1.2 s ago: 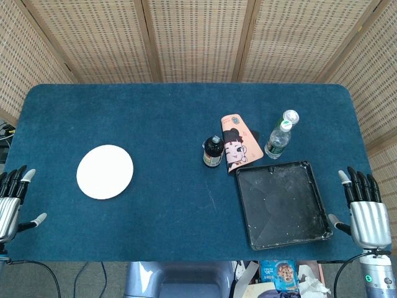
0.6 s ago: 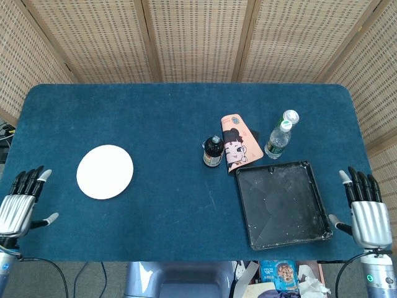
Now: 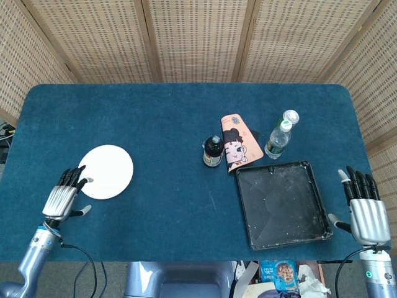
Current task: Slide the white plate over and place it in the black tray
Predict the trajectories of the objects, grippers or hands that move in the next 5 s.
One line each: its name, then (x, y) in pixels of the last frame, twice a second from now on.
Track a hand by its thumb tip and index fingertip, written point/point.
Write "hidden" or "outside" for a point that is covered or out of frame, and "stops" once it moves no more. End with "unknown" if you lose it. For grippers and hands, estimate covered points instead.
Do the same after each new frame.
white round plate: (105, 172) (105, 172) (105, 171) (106, 167) (110, 167) (136, 177) (181, 197) (206, 212) (200, 212) (197, 212) (196, 212)
left robot hand: (90, 207)/(92, 180) (99, 204)/(102, 181) (103, 200)/(106, 178) (102, 191)/(105, 179) (102, 183)/(104, 177) (124, 187)/(127, 182) (166, 203)/(171, 200) (190, 211)/(197, 209) (174, 218)/(195, 193) (138, 202)/(157, 165) (98, 184)/(104, 142)
right robot hand: (329, 215)/(339, 170) (329, 215)/(339, 170) (329, 214)/(339, 170) (328, 214)/(338, 170) (327, 215)/(336, 170) (326, 215)/(335, 171) (328, 213)/(336, 169) (330, 211)/(339, 167) (327, 212)/(335, 169) (315, 216)/(315, 173) (286, 224)/(272, 188)

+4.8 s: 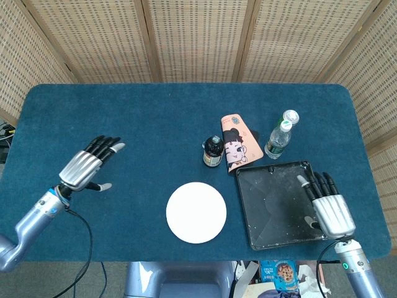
white round plate: (196, 212) (196, 212) (196, 212) (196, 212) (195, 210) (188, 197) (186, 192) (186, 193) (198, 192) (243, 188) (262, 189)
left robot hand: (111, 185)/(124, 145) (71, 183)/(63, 137) (65, 181)/(55, 135) (66, 181)/(56, 135) (66, 181)/(56, 135) (67, 181)/(57, 135) (67, 181)/(57, 135) (67, 182)/(57, 136) (68, 183)/(60, 137) (73, 185)/(67, 140) (75, 186)/(69, 141)
right robot hand: (305, 218)/(298, 176) (248, 237)/(220, 210) (222, 248)/(188, 233) (215, 243)/(185, 233) (206, 234)/(181, 225) (196, 215)/(179, 206) (194, 208)/(185, 202) (196, 208)/(189, 202) (205, 201)/(200, 194) (255, 195)/(250, 190) (272, 194)/(268, 190)

